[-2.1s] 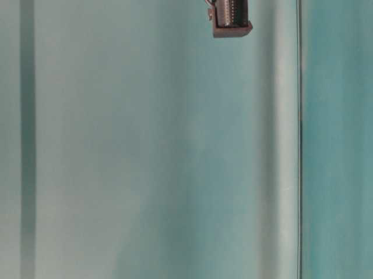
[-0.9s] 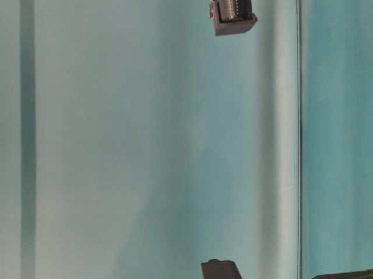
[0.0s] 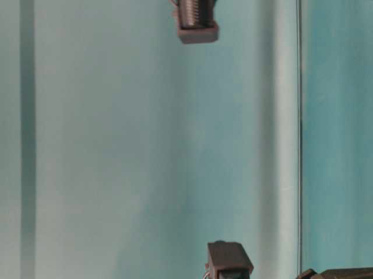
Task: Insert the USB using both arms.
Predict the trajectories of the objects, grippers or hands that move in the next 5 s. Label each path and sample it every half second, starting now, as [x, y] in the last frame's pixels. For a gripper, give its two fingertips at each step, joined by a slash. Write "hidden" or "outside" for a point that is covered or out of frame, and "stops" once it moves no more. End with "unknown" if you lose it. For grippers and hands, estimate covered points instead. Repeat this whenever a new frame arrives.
black USB plug with metal tip: hidden hidden hidden [289, 17] [220, 32] [187, 31] [181, 23] [162, 41] [148, 65] [158, 75] [169, 84]
black USB socket with cable: hidden hidden hidden hidden hidden hidden [149, 208] [155, 188] [164, 163] [173, 147] [182, 132]
left gripper: outside outside outside [288, 15]/[295, 11] [219, 31]/[226, 27] [187, 31]/[195, 28] [177, 23]/[190, 20] [156, 40]/[171, 37] [141, 64]/[157, 61] [150, 75]/[169, 70] [159, 85]/[180, 79]
right gripper: outside outside outside outside outside outside [132, 203]/[165, 200] [138, 184]/[171, 180] [149, 158]/[180, 155] [158, 143]/[188, 139] [167, 128]/[196, 124]

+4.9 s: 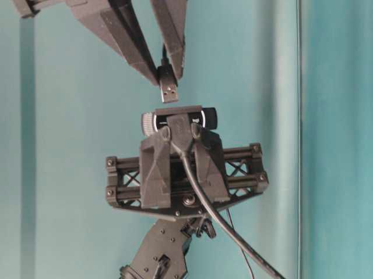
black USB plug with metal tip: [167, 83] [177, 87] [179, 88] [182, 88] [186, 88] [189, 88] [191, 87] [193, 84] [195, 81] [261, 97] [347, 94]
black USB socket with cable: [181, 134] [188, 126] [192, 125] [191, 123] [192, 115] [194, 109] [196, 106] [197, 105] [199, 104] [271, 120] [352, 119]
left gripper: [157, 84]/[178, 78] [167, 89]/[188, 82] [170, 90]/[191, 83] [173, 90]/[194, 83] [176, 90]/[197, 83] [179, 92]/[200, 86] [176, 92]/[205, 86] [169, 91]/[212, 83] [162, 90]/[218, 80] [98, 41]/[128, 40] [75, 18]/[86, 15]
right gripper: [166, 129]/[195, 126] [174, 121]/[202, 118] [177, 120]/[206, 117] [177, 117]/[205, 114] [177, 109]/[206, 106] [179, 101]/[207, 98] [181, 97]/[209, 93] [183, 94]/[210, 91] [185, 91]/[212, 88] [267, 114]/[278, 110] [352, 118]/[354, 112]

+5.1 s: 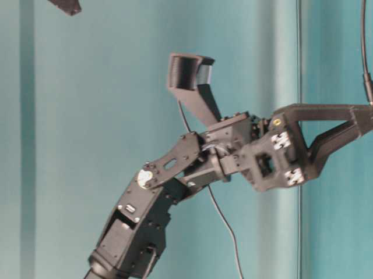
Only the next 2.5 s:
left gripper: [72, 15]/[79, 10] [82, 15]/[89, 11] [89, 13]/[97, 9] outside outside outside
right gripper: [372, 117]/[372, 112] outside outside [272, 123]/[277, 119] [117, 188]/[134, 183] outside

